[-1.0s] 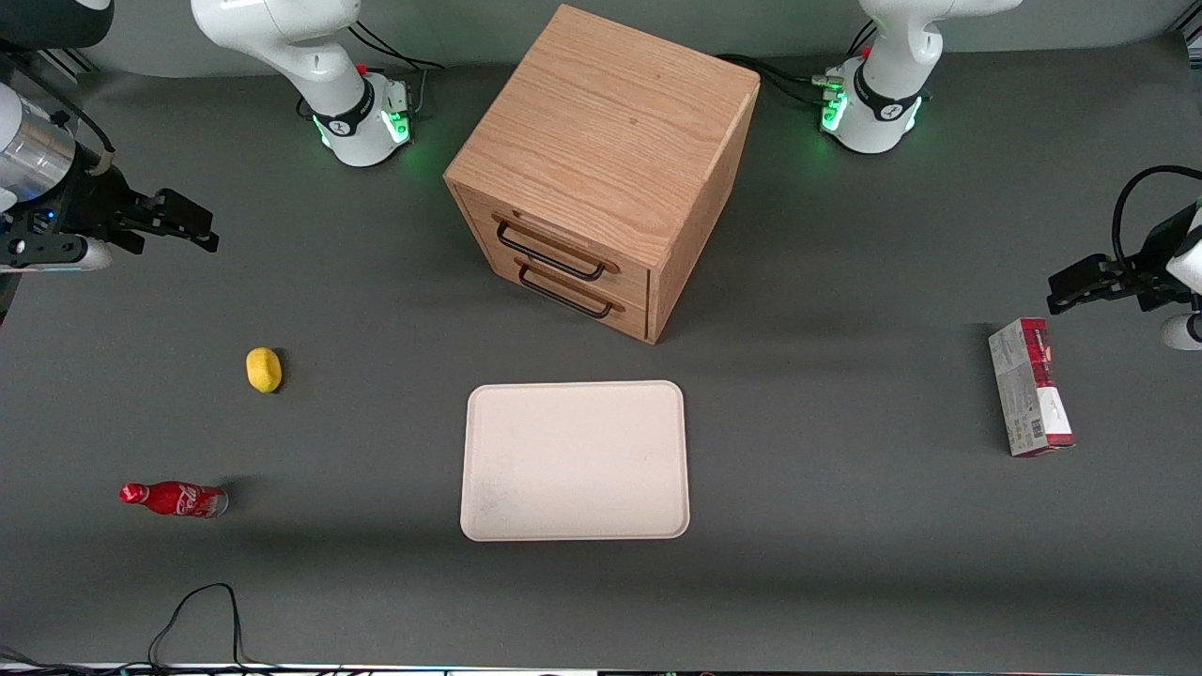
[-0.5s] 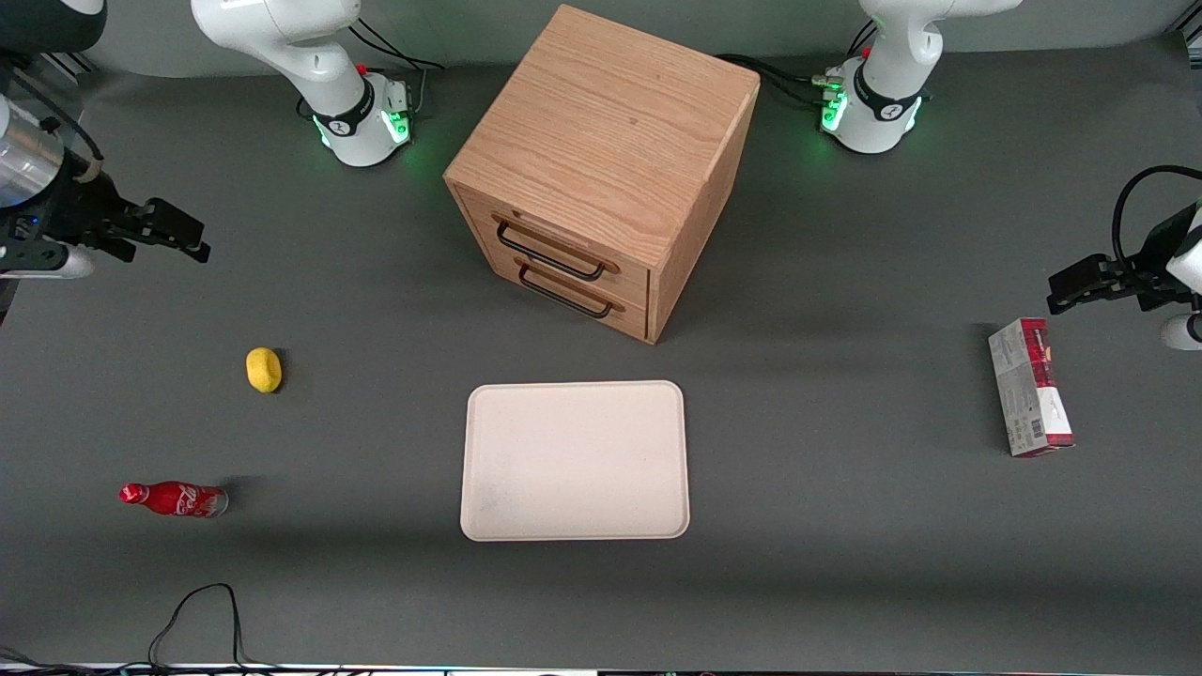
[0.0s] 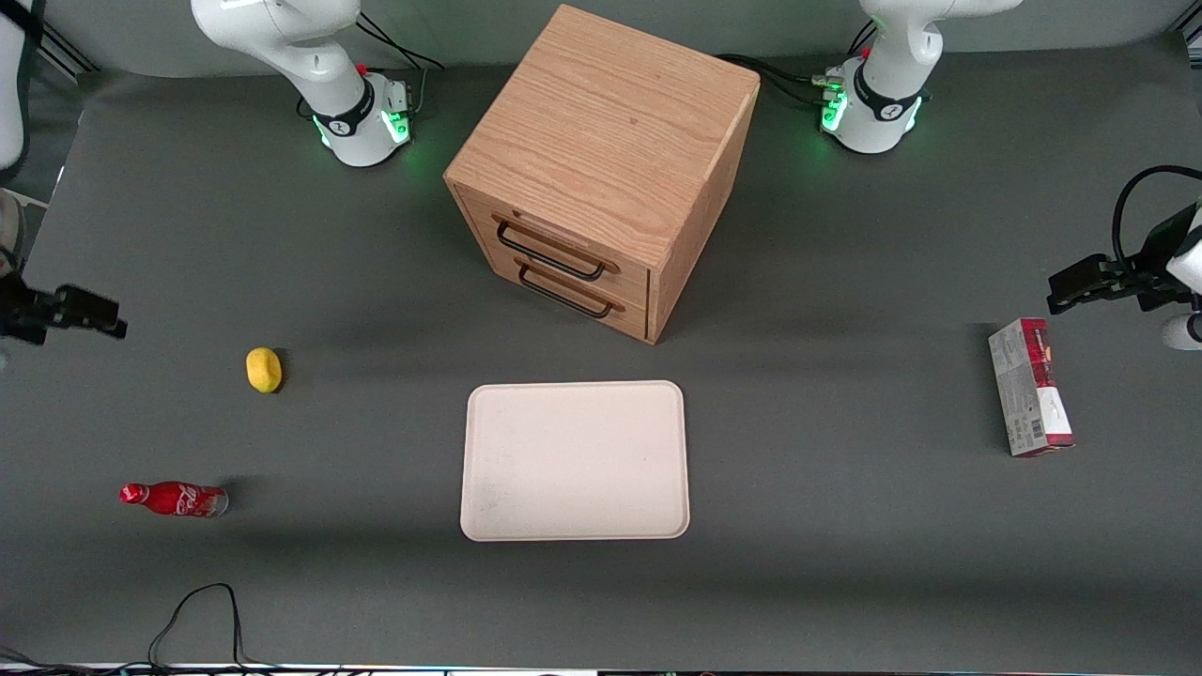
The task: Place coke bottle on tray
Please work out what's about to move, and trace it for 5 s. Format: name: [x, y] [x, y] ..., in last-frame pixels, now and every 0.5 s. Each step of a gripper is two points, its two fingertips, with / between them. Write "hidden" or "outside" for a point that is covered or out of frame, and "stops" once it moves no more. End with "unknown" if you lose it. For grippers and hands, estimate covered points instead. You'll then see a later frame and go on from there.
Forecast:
red coke bottle: [180, 499] [180, 499] [180, 499] [180, 499] [180, 499] [177, 504] [225, 494] [304, 473] [374, 480] [438, 503] [472, 513]
gripper: [51, 333]/[126, 328] [57, 426]/[125, 412] [86, 483]/[150, 469] [117, 510]/[175, 497] [116, 504]/[167, 494] [138, 497]/[158, 493] [144, 491]/[165, 485] [234, 461]/[257, 457] [391, 471]/[413, 467] [448, 509]/[468, 506] [448, 507]/[476, 502]

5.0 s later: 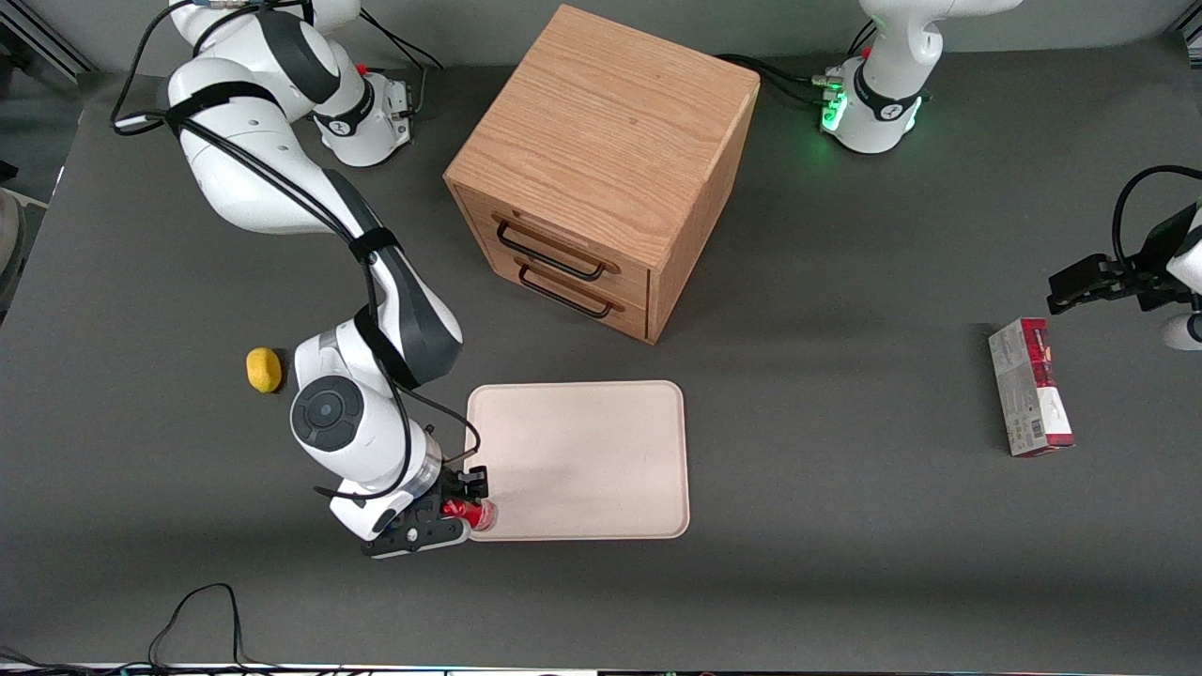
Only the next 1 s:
gripper: [447, 507]/[476, 501] [390, 492]/[454, 484] [221, 401]/[292, 398]

